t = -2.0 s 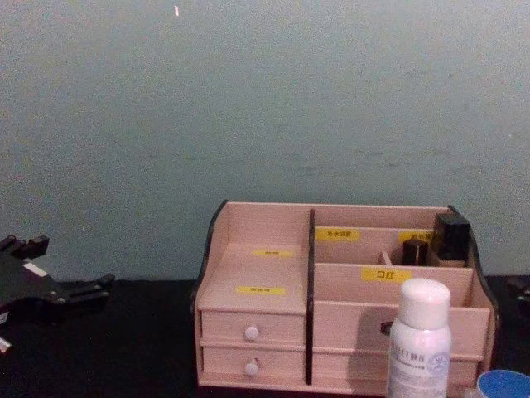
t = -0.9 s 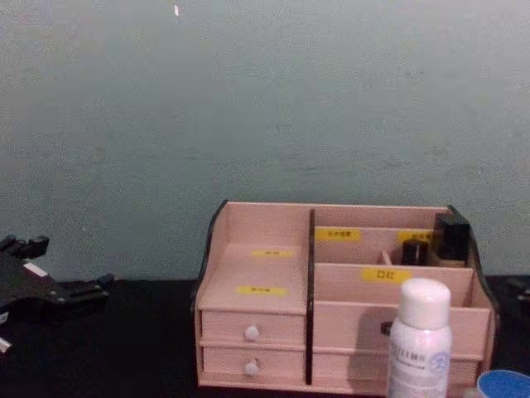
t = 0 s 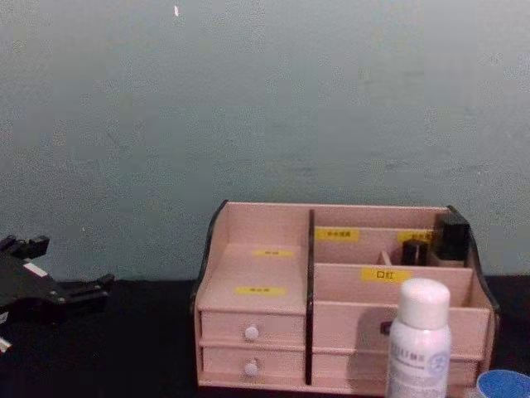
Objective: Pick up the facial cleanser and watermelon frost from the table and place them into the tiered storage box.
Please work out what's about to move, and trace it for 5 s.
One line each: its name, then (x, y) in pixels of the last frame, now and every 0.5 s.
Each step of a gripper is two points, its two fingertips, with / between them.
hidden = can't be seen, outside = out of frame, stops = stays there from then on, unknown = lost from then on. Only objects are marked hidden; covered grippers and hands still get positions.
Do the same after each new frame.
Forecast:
white spray bottle: (420, 348) (420, 348) (420, 348) (420, 348) (420, 348) (420, 348) (420, 348) (420, 348) (420, 348) (420, 347) (417, 319)
right gripper: outside outside (484, 396)/(508, 395) (454, 396)/(490, 353) (416, 396)/(455, 341) (394, 381)/(434, 331) (388, 385)/(429, 334) (388, 385)/(428, 337) (389, 381)/(425, 340) (392, 377)/(422, 343) (391, 342)/(420, 315)

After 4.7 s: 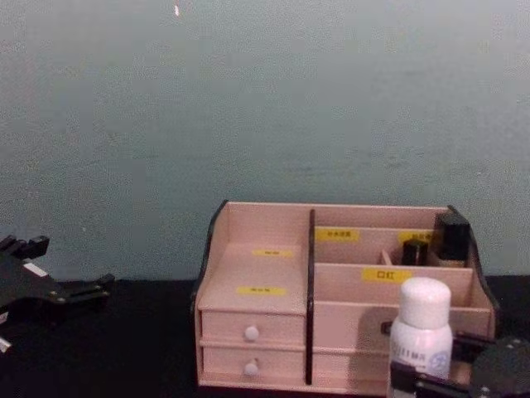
white spray bottle: (421, 347) (415, 295) (409, 244) (402, 192) (395, 175) (383, 178) (371, 187) (364, 199) (364, 215) (363, 227) (360, 233)
right gripper: (393, 375)/(421, 345) (388, 314)/(419, 288) (383, 253)/(418, 232) (378, 192)/(417, 175) (371, 175)/(407, 160) (361, 177)/(396, 164) (349, 185)/(383, 172) (343, 196)/(376, 184) (342, 215)/(375, 202) (342, 226)/(375, 213) (341, 227)/(379, 211)

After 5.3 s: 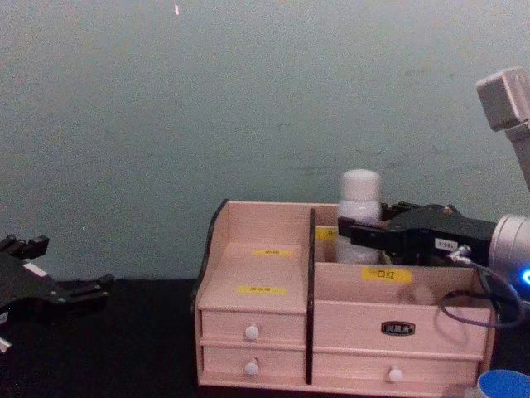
right gripper: (340, 227)/(382, 211) (349, 214)/(392, 197) (358, 202)/(402, 183) (391, 205)/(436, 184) (446, 258)/(489, 228) (487, 321)/(525, 281) (501, 371)/(526, 333) (473, 393)/(504, 387) outside outside outside

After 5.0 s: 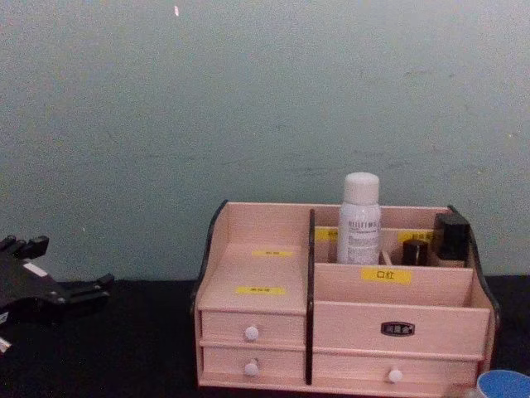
clear jar with blue lid: (503, 390) (503, 390) (503, 390) (503, 390) (503, 389) (503, 389) (502, 388) (486, 377) (428, 332) (370, 286) (325, 256)

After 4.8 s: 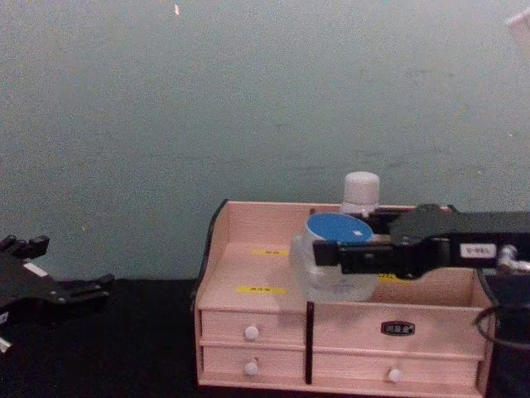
clear jar with blue lid: (335, 259) (309, 253) (287, 248) (278, 248) (273, 251) (271, 256) (270, 259) stops
right gripper: (316, 253)/(351, 222) (288, 246)/(321, 219) (264, 240)/(295, 217) (256, 239)/(286, 218) (250, 242)/(281, 222) (249, 246)/(279, 227) (248, 248)/(282, 229) (246, 250)/(287, 229) (250, 224)/(293, 203) (326, 220)/(376, 201) (419, 223)/(477, 206)

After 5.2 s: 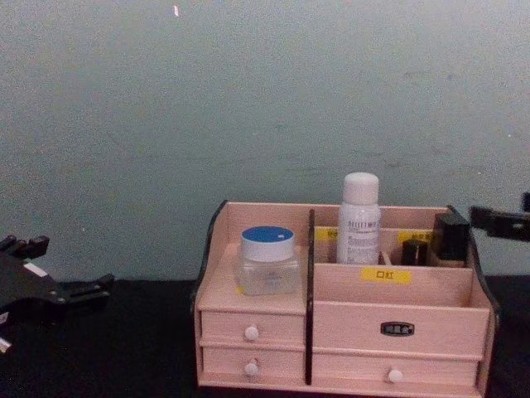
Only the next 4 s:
right gripper: (473, 216)/(526, 203) (526, 240)/(528, 219) (518, 282)/(528, 250) stops

